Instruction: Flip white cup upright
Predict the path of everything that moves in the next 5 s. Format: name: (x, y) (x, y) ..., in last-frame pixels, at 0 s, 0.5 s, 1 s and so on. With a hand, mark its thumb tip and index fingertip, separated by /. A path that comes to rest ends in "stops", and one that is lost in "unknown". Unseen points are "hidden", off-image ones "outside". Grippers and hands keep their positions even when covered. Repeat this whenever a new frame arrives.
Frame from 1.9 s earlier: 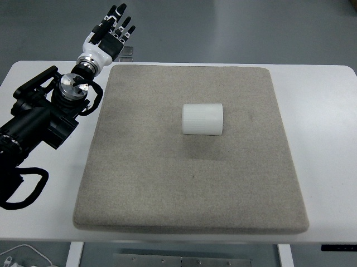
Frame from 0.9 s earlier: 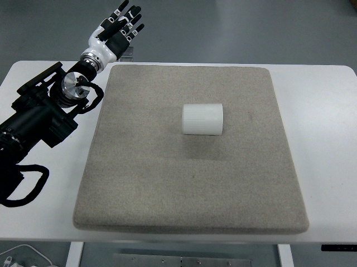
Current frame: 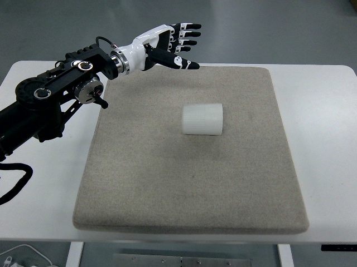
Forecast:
white mug: (202, 119) (202, 119) (202, 119) (202, 119) (202, 119) (202, 120) (201, 121) (196, 110) (177, 83) (156, 55) (140, 40)
black and white robot hand: (199, 66)/(200, 26) (196, 109)/(214, 69) (191, 120)/(213, 83) (195, 128)/(219, 93) (201, 133)/(223, 99) (203, 136)/(224, 104) (207, 138)/(225, 110) (206, 125)/(222, 98) (186, 93)/(197, 65) (162, 57)/(168, 29) (144, 38)/(146, 9)

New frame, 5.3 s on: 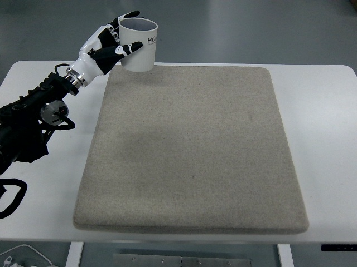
white mug: (138, 45) (149, 61) (155, 84) (155, 89) (158, 91) (160, 93) (163, 94) (160, 90) (162, 84) (163, 84) (157, 84)
black and white robot hand: (142, 44)/(139, 12) (152, 62)/(151, 30) (160, 87)/(159, 57) (162, 92)/(160, 62) (165, 93)/(162, 64) (166, 94)/(161, 62) (166, 94)/(160, 59) (166, 89)/(159, 54) (167, 84)/(160, 48) (165, 88)/(157, 53) (156, 92)/(148, 58)

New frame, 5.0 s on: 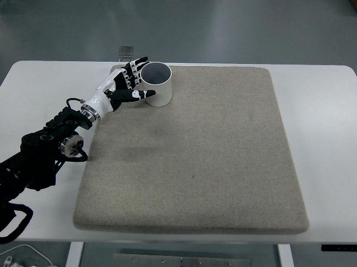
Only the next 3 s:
black and white robot hand: (155, 92)/(147, 58) (147, 91)/(139, 56) (140, 93)/(134, 58) (110, 79)/(101, 42) (109, 54)/(99, 29) (108, 29)/(97, 15) (110, 11)/(99, 9)

